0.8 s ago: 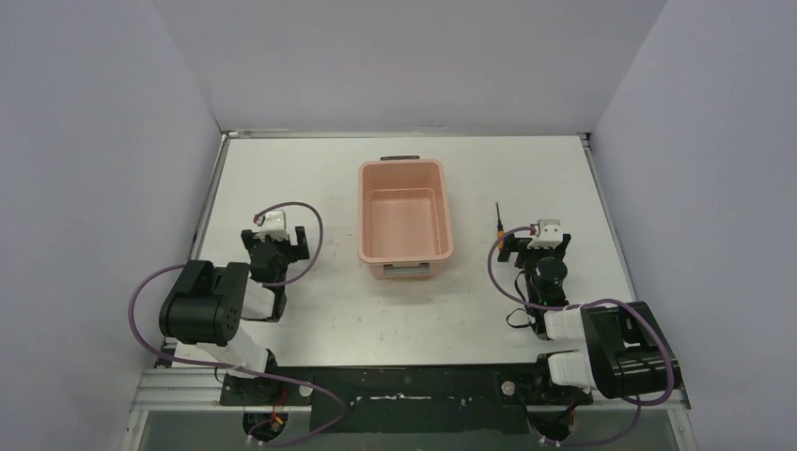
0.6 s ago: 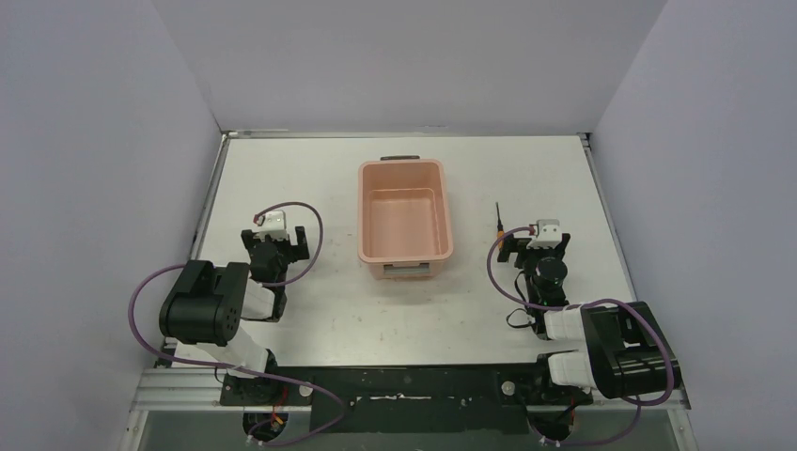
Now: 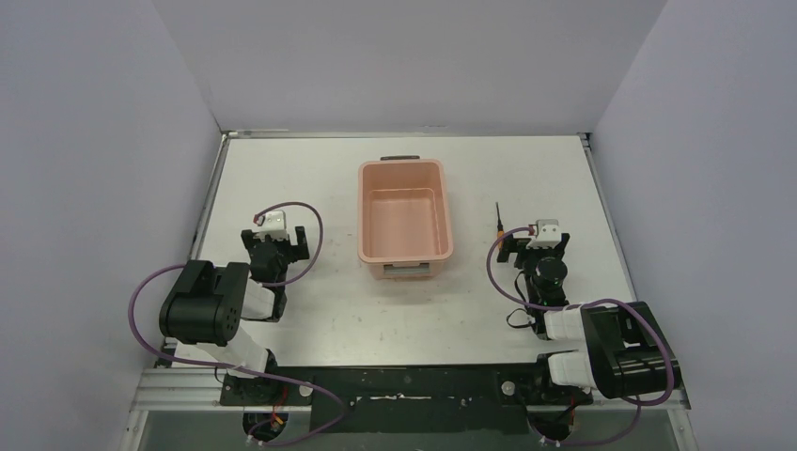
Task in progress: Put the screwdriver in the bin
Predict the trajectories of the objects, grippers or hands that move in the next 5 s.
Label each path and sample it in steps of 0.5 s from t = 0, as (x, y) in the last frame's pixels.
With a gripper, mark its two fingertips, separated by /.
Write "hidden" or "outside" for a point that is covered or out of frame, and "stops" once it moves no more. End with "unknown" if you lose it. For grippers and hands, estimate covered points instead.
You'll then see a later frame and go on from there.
right gripper: (504, 253)/(564, 242) (503, 233)/(564, 219) (502, 200)/(561, 194) (498, 194)/(554, 192) (494, 207)/(544, 206) (489, 229)/(529, 229) (494, 231)/(519, 231) (501, 230)/(511, 230) (501, 218)/(516, 218) (499, 224)/(515, 224) (499, 236)/(511, 236)

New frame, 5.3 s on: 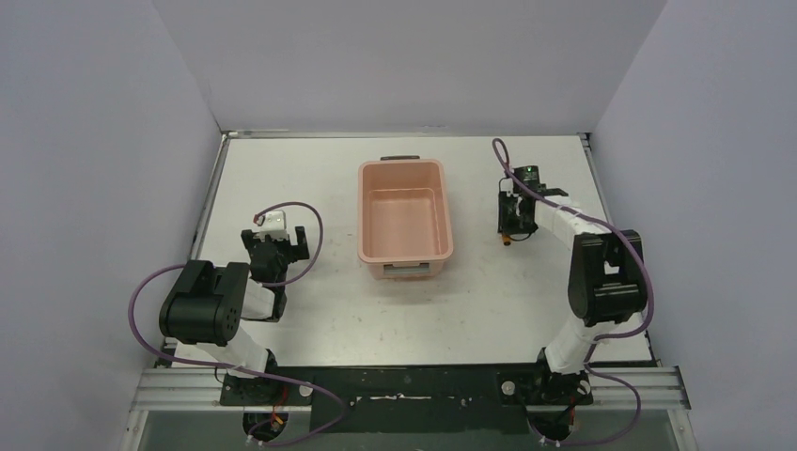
orange-handled screwdriver: (504, 221) (511, 187) (490, 181) (442, 190) (411, 204) (410, 228) (410, 232) (411, 233) stops
right gripper: (501, 232)/(512, 232) (507, 203)/(519, 203) (486, 200)/(498, 200) (440, 209)/(452, 209) (408, 223)/(421, 221) (406, 246)/(418, 245) (393, 241)/(426, 239) (385, 228)/(434, 225) (400, 207)/(454, 204) (453, 190)/(507, 189) (510, 179)/(565, 180)

